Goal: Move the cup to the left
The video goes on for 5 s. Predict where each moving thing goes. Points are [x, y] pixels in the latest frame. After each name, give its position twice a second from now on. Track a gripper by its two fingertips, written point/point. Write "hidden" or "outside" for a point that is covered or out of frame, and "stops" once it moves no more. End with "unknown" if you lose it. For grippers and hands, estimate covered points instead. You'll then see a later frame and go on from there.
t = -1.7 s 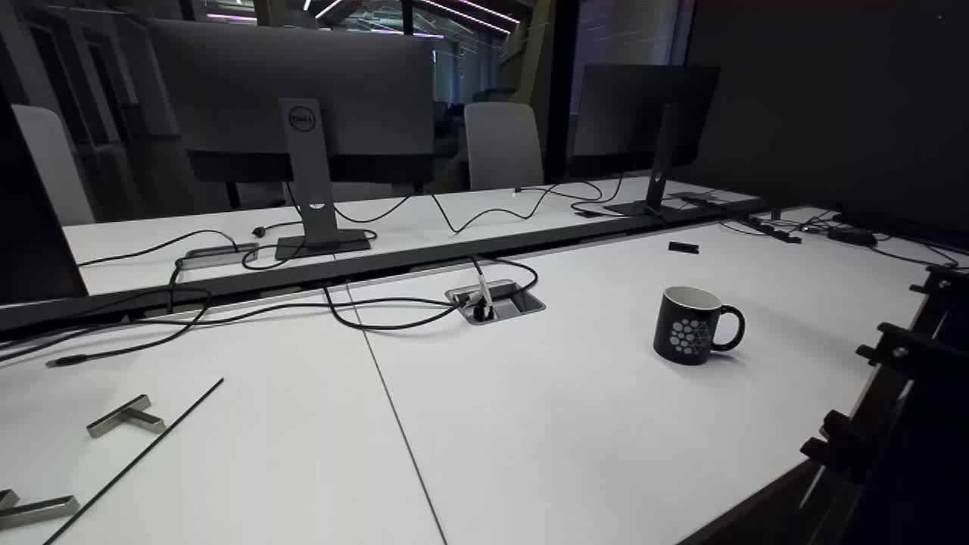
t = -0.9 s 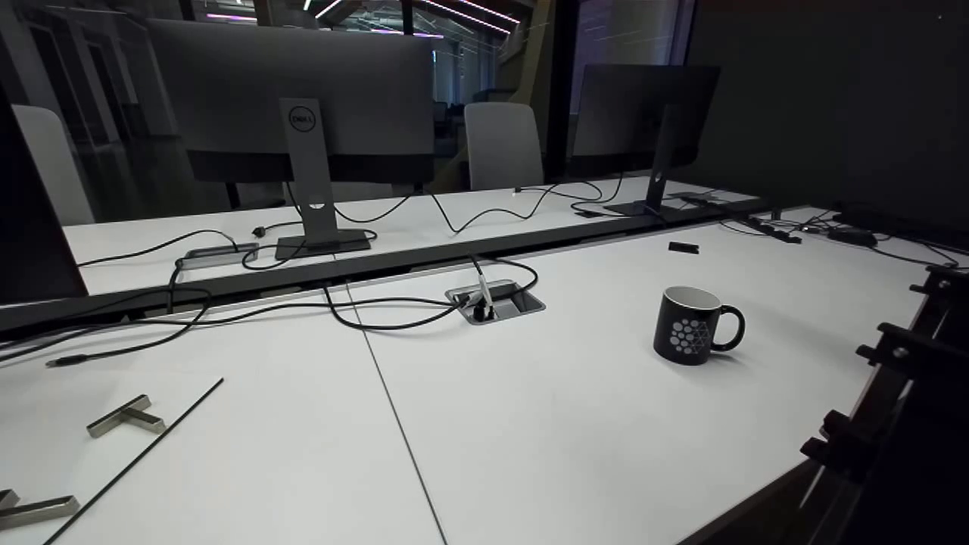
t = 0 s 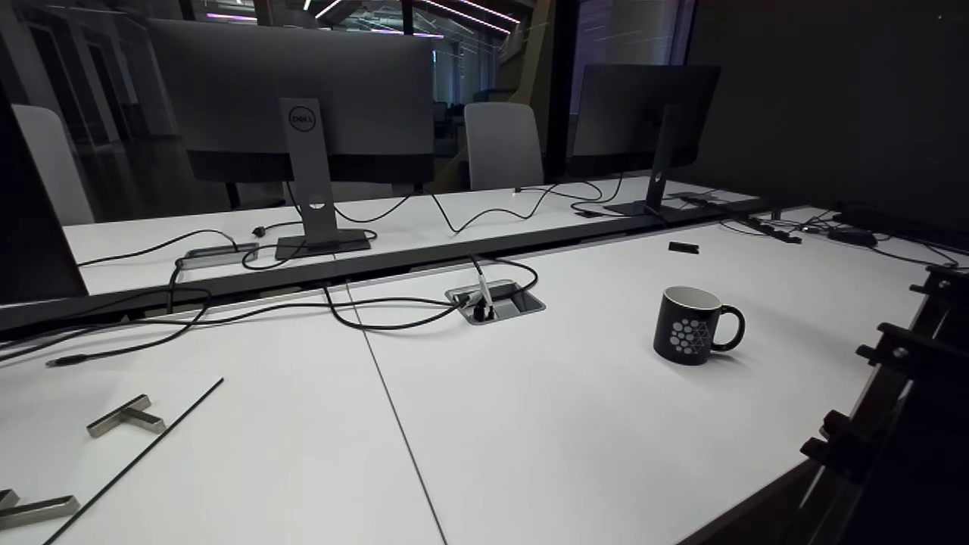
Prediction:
gripper: outside [795, 34]/[797, 25] [794, 78]/[803, 70] [768, 70]/[776, 70] [777, 107]/[787, 115] [773, 151]/[789, 163] [796, 213]/[826, 228] [801, 224]/[832, 240] [754, 212]/[777, 233] [766, 255]/[792, 280] [760, 302]/[783, 330]

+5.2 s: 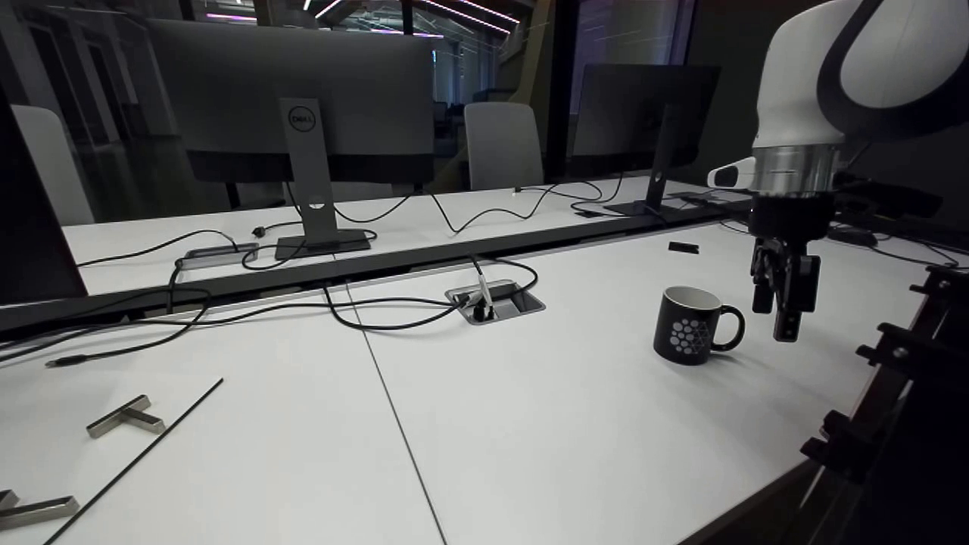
gripper: [759, 313]/[781, 341] [757, 311]/[777, 338] [761, 300]/[778, 326] [755, 298]/[769, 323] [750, 308]/[764, 333] [748, 306]/[760, 331] [748, 314]/[754, 327] [743, 301]/[753, 324] [742, 307]/[750, 323] [737, 298]/[747, 320] [736, 310]/[742, 322]

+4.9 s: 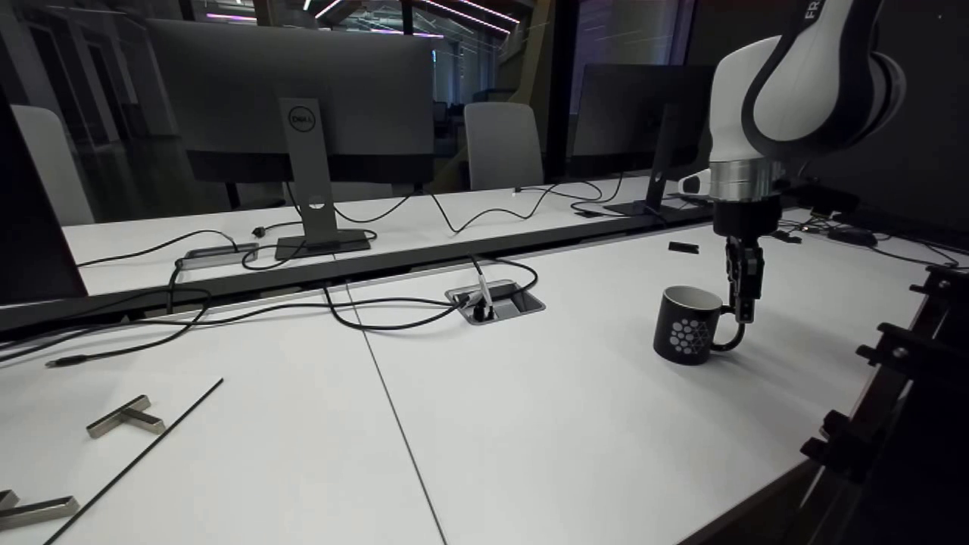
black patterned mug: [692, 325] [692, 326] [691, 327] [683, 327] [676, 326] [667, 324] [648, 326] [624, 324] [600, 321] [569, 316] [532, 313]
gripper: [736, 306]/[743, 322] [736, 316]/[738, 320] [736, 316]/[738, 320] [734, 316]/[736, 320] [720, 315]/[721, 320] [710, 313]/[712, 317] [690, 312]/[692, 316] [665, 308]/[667, 313] [640, 302]/[643, 307] [609, 293]/[612, 297] [569, 286]/[573, 290]

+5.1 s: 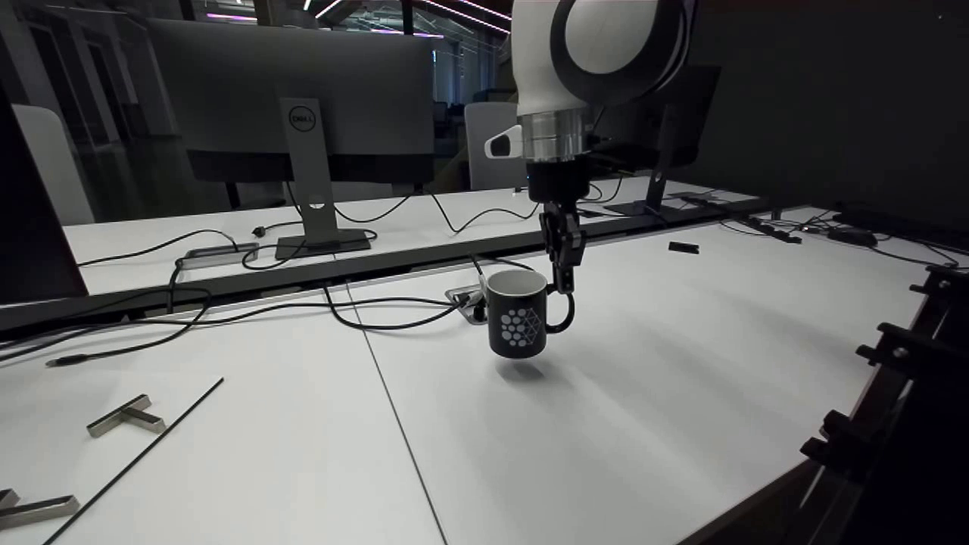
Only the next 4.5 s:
black patterned mug: [522, 313] [511, 336] [494, 344] [481, 346] [472, 338] [474, 334] [482, 335] stops
gripper: [561, 288]/[565, 292] [550, 308]/[554, 313] [532, 314]/[537, 317] [522, 318]/[526, 321] [514, 313]/[515, 317] [514, 310]/[515, 315] [518, 304]/[519, 317] [519, 287]/[520, 313] [560, 276]/[565, 296] [610, 239]/[621, 258]

